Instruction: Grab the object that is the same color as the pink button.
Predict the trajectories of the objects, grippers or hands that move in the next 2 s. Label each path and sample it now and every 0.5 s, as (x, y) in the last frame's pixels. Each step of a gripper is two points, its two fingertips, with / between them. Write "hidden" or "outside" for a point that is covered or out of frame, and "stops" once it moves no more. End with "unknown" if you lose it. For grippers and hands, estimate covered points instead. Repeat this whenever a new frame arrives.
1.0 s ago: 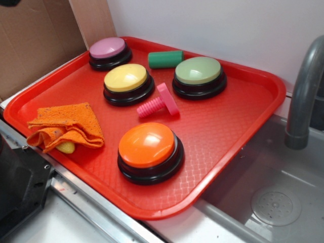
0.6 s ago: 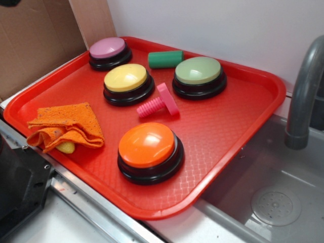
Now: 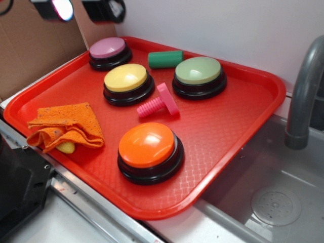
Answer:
pink plastic toy bolt: (160, 103) (160, 103) (160, 103) (160, 103) (147, 94)
robot's right gripper: (70, 23)/(109, 22) (123, 64)/(165, 59) (146, 89)/(184, 82) (158, 99)/(182, 97) (151, 92)/(168, 94)

